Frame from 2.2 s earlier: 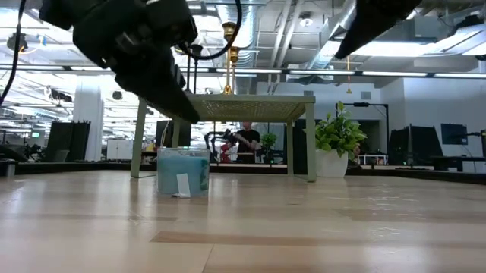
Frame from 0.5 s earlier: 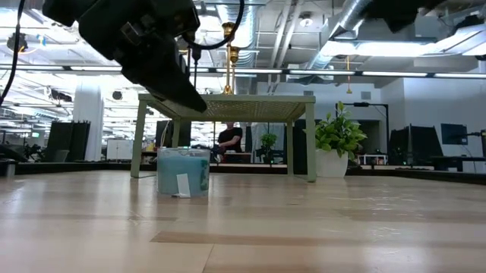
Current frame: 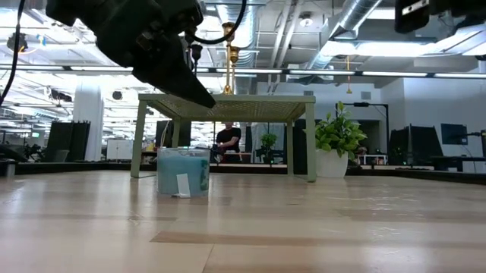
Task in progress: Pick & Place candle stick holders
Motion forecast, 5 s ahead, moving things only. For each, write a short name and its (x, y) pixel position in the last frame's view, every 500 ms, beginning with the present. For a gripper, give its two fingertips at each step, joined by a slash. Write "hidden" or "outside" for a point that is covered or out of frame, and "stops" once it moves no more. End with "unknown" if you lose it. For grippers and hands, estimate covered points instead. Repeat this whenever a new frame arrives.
blue candle in glass jar: (183, 172) (183, 172) (183, 172) (183, 172) (182, 172) (178, 173) (176, 173) (176, 173) (176, 173) (174, 172) (197, 133)
robot's left gripper: (211, 103)/(211, 103) (206, 87)/(206, 87) (189, 125)/(189, 125) (198, 123)/(194, 120) (203, 150)/(196, 149) (207, 139)/(202, 137) (201, 138)/(195, 135) (197, 142)/(191, 139) (187, 153)/(181, 151) (185, 152)/(184, 152) (194, 152)/(194, 152)
robot's right gripper: outside outside (413, 1)/(413, 1) (410, 4)/(410, 4) (410, 6)/(410, 6) (410, 7)/(410, 7) (410, 7)/(410, 7) (410, 7)/(410, 7) (410, 6)/(410, 6) (410, 4)/(410, 4) (410, 2)/(410, 2)

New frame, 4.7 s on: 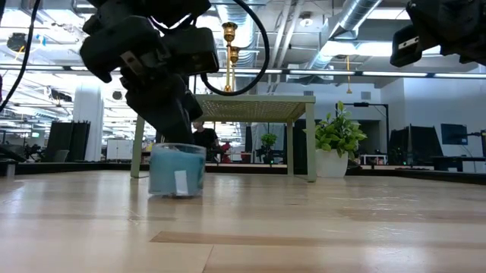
blue candle in glass jar: (177, 170) (210, 108) (243, 47) hidden (308, 2) (305, 9) (300, 22) (295, 35) (287, 53) (281, 69) (281, 75)
robot's left gripper: (186, 152)/(186, 152) (211, 129)/(211, 129) (238, 42)/(238, 42) outside outside (289, 3)/(289, 3) (287, 22)/(288, 22) (284, 17)/(284, 17) (271, 45)/(271, 45) (269, 52)/(269, 52) (270, 59)/(270, 59)

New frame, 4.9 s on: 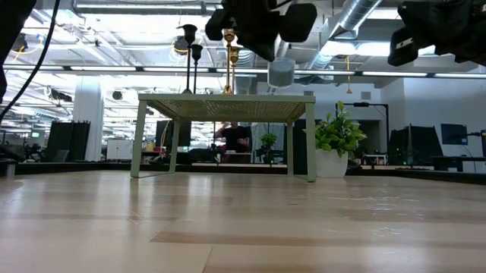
blue candle in glass jar: (281, 73) (282, 81) (283, 84) (283, 86) (280, 81) (272, 88) stops
robot's left gripper: (269, 55)/(269, 55) (270, 66)/(270, 66) (271, 70)/(271, 70) (270, 74)/(270, 74) (270, 71)/(270, 71) (266, 64)/(271, 64) (294, 39)/(296, 39) outside outside outside outside
robot's right gripper: (401, 6)/(401, 6) (401, 5)/(401, 5) (401, 5)/(401, 5) (401, 6)/(401, 6) (401, 6)/(401, 6) (401, 7)/(401, 7) (401, 7)/(401, 7) (401, 8)/(401, 8) (401, 8)/(401, 8) (401, 8)/(401, 8) outside

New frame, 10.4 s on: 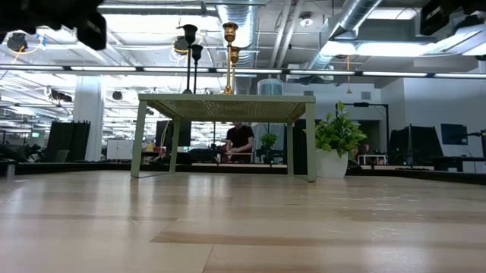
robot's right gripper: outside outside outside outside outside outside outside (401, 27)/(401, 27) (395, 53)/(395, 53) stops

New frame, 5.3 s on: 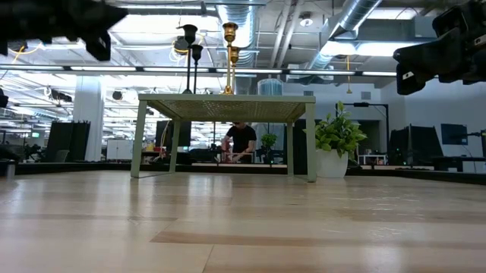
robot's left gripper: (128, 10)/(127, 10) (130, 56)/(130, 55) (130, 71)/(130, 71) (127, 86)/(127, 86) (129, 81)/(128, 80) stops

